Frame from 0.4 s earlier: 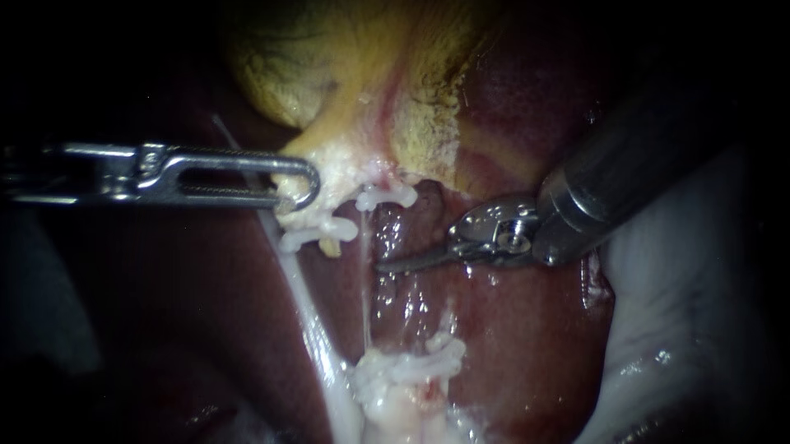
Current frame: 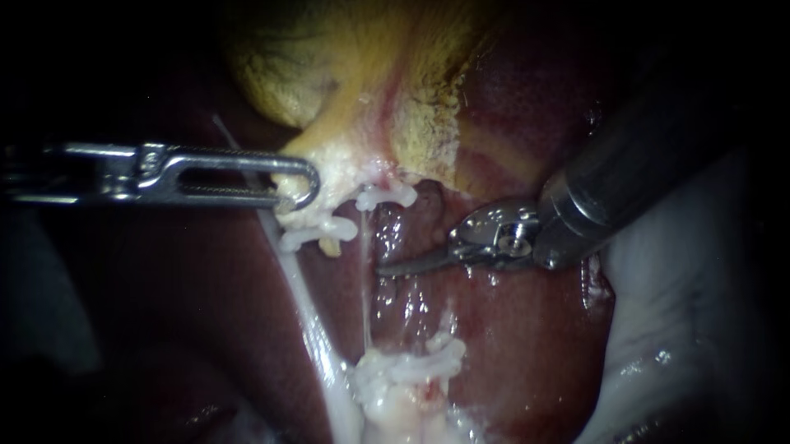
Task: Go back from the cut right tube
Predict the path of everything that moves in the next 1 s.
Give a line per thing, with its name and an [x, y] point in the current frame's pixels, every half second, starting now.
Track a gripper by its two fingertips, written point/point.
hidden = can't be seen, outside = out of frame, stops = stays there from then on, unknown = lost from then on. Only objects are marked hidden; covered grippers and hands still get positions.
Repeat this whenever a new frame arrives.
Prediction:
right gripper: [377, 270]/[377, 274] [375, 255]/[386, 307] [442, 238]/[452, 297]

